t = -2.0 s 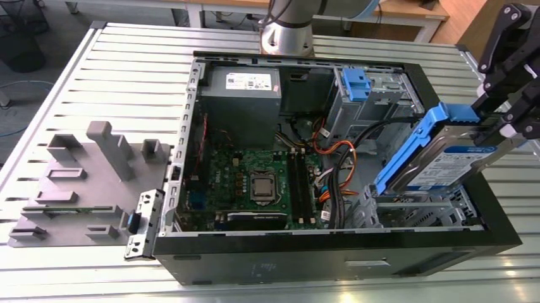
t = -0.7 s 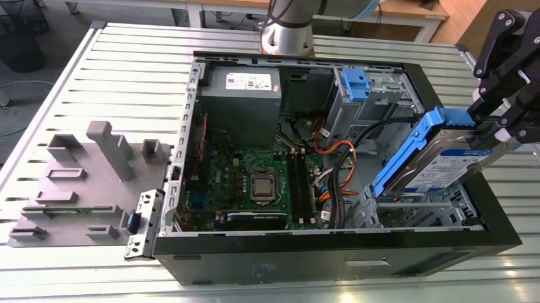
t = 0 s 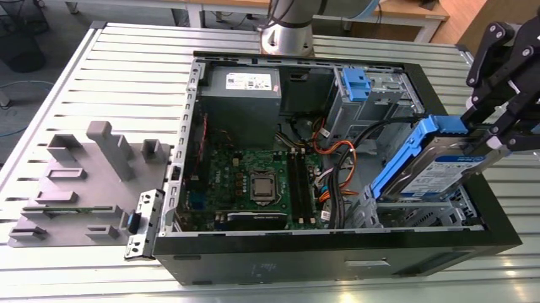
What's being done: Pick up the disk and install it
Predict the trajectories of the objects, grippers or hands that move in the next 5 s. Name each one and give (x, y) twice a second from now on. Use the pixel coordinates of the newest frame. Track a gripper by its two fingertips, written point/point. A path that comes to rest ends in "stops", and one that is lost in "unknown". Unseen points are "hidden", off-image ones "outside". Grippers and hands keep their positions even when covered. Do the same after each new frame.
hard disk in blue caddy: (435, 163) (429, 168) (425, 173) (421, 177) (417, 181) (414, 184) (411, 187) (407, 190) (404, 193) (401, 197) (398, 200)
gripper: (462, 130)/(472, 150) (456, 136)/(466, 155) (452, 141)/(461, 160) (447, 146)/(456, 165) (443, 150)/(451, 169) (438, 155)/(447, 173) (434, 159)/(442, 177) (430, 163)/(438, 181) (427, 167)/(434, 185) (423, 171)/(430, 189) (420, 175)/(426, 192)

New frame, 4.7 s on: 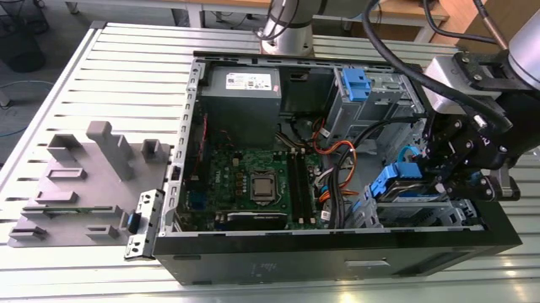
hard disk in blue caddy: (400, 198) (398, 201) (396, 202) (395, 203) (392, 208) (389, 211) stops

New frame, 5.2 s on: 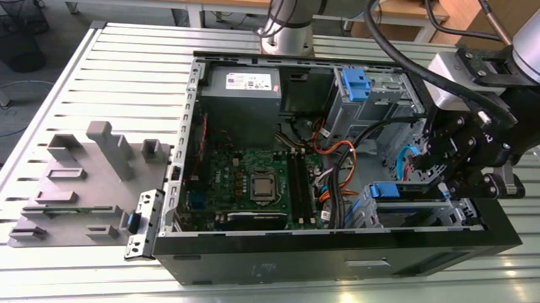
gripper: (423, 168)/(431, 191) (423, 168)/(432, 190) (424, 166)/(433, 189) (427, 163)/(436, 186) (425, 160)/(434, 182) (422, 155)/(431, 176) (420, 152)/(428, 173) (422, 152)/(431, 173) (422, 153)/(430, 174) stops

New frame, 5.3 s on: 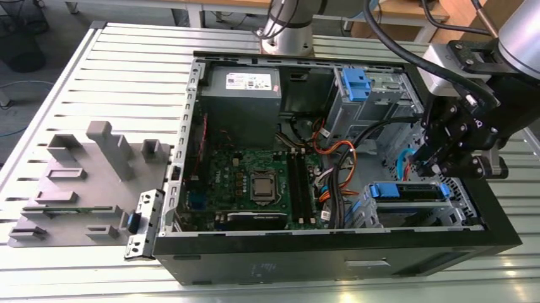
gripper: (420, 158)/(427, 176) (422, 164)/(424, 170) (422, 165)/(424, 169) (422, 165)/(423, 169) (420, 169)/(421, 173) (419, 173)/(420, 177) (419, 176)/(421, 180) (420, 177)/(422, 181) stops

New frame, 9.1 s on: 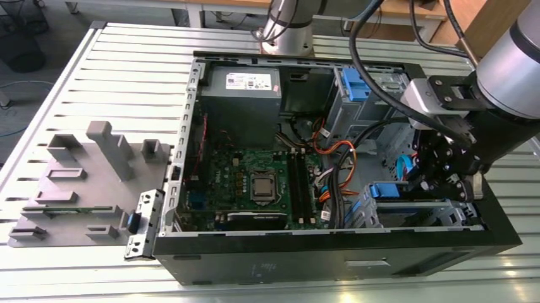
gripper: (414, 180)/(417, 189) (420, 174)/(423, 183) (423, 171)/(427, 180) (425, 171)/(428, 180) (426, 171)/(429, 180) (426, 171)/(430, 180) (427, 169)/(431, 179) (426, 167)/(430, 176) (423, 160)/(427, 169) (421, 156)/(425, 165) (421, 154)/(425, 162)

